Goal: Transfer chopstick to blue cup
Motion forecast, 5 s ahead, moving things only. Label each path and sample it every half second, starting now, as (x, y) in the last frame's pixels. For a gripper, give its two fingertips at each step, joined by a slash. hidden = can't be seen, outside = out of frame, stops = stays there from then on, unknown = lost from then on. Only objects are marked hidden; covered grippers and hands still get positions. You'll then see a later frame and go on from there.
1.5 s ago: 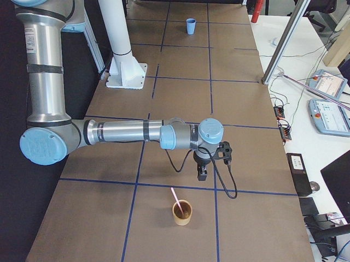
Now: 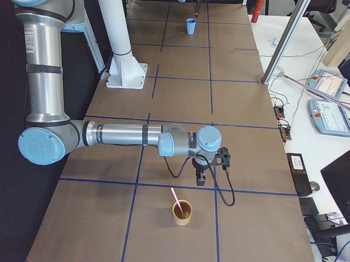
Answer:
blue cup: (191, 26) (191, 26) (191, 26) (193, 28) (196, 31) (200, 43) (195, 59) (191, 68) (190, 70) stops
left gripper: (196, 17)/(196, 15) (194, 19)/(194, 16) (192, 20)/(192, 18) (193, 23)/(193, 21) (197, 26)/(197, 25) (200, 37)/(200, 36) (194, 54)/(194, 52) (190, 63)/(190, 61) (188, 65)/(188, 63) (186, 67)/(186, 65) (189, 62)/(189, 59)
right gripper: (201, 185)/(201, 181) (200, 186)/(200, 181) (200, 186)/(200, 182) (199, 187)/(200, 182) (199, 187)/(200, 183) (199, 183)/(200, 179) (201, 179)/(202, 176) (202, 178)/(203, 174) (203, 178)/(203, 174) (203, 178)/(203, 174) (201, 188)/(201, 183)

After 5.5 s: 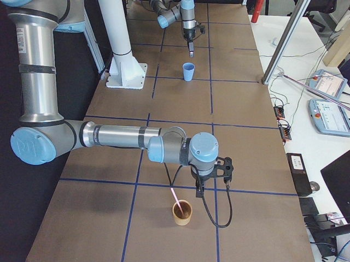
pink chopstick: (178, 202) (178, 202) (178, 202) (178, 202) (178, 202) hidden hidden hidden (193, 180) (197, 138) (200, 95)
tan wooden cup: (182, 212) (182, 212) (182, 212) (182, 212) (183, 211) (187, 209) (190, 209) (194, 210) (198, 210) stops
left gripper: (191, 57)/(191, 54) (192, 56)/(192, 53) (193, 55)/(193, 52) (194, 54)/(194, 51) (194, 52)/(194, 49) (194, 51)/(194, 48) (195, 50)/(195, 47) (195, 50)/(195, 47) (196, 49)/(196, 46) (199, 45)/(199, 42) (203, 41)/(203, 38)
right gripper: (200, 197)/(200, 192) (188, 202)/(189, 197) (176, 208)/(179, 201) (169, 209)/(173, 202) (167, 207)/(172, 200) (168, 205)/(170, 201) (168, 205)/(170, 201) (166, 195)/(168, 192) (164, 175)/(166, 172) (177, 133)/(179, 130) (190, 90)/(192, 88)

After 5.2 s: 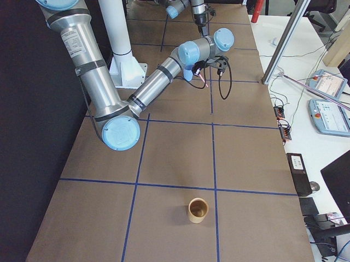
pink chopstick: (202, 78) (197, 68) (191, 59) (190, 61) hidden hidden (183, 67) stops
left gripper: (205, 39)/(205, 37) (206, 38)/(206, 35) (208, 36)/(208, 33) (209, 36)/(209, 33) (209, 36)/(209, 33) (208, 30)/(208, 27) (208, 18)/(208, 16) outside outside outside outside
right gripper: (196, 73)/(197, 71) (192, 63)/(194, 62) (189, 54)/(191, 53) (188, 56)/(190, 55) (187, 58)/(190, 57) (192, 80)/(195, 77) (203, 120)/(204, 117) (211, 167)/(212, 163) (205, 196)/(205, 191) (204, 200)/(204, 195) (204, 199)/(204, 195)

